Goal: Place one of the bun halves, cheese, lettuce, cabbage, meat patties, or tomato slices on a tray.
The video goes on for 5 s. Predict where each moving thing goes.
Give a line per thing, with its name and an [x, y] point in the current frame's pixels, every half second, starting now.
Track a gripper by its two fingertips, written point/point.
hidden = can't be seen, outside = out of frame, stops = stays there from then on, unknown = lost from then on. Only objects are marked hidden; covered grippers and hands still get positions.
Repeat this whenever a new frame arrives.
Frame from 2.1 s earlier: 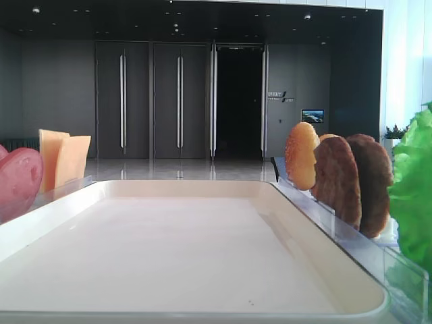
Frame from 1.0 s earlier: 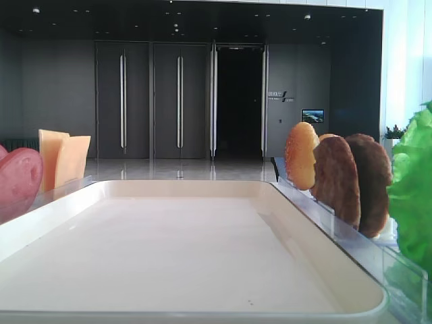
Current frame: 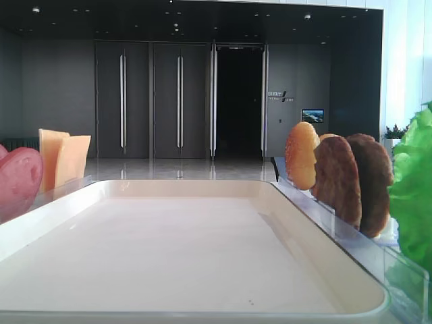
bun half with pale cut face: hidden hidden hidden hidden hidden hidden [12, 123] [57, 131] [115, 157] [155, 184] [182, 219]
robot's left gripper: outside outside outside outside outside outside outside/[4, 65] [68, 140]/[86, 134] [145, 130]/[158, 119] [174, 181]/[186, 171] [193, 232]/[206, 223]

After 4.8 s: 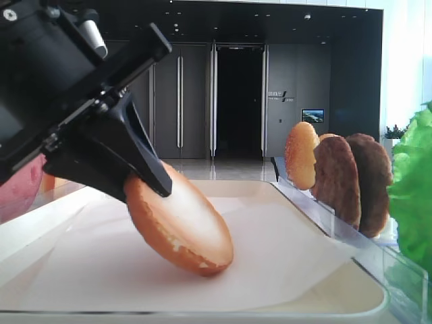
bun half with pale cut face: [179, 218] [188, 220] [181, 192] [173, 203] [160, 213] [141, 253] [134, 270] stops
robot's left gripper: [191, 228]/[204, 219] [204, 223]/[217, 214] [201, 174]/[213, 164] [194, 205]/[206, 196] [167, 215]/[222, 177] [90, 223]/[169, 181] outside/[12, 47] outside stops

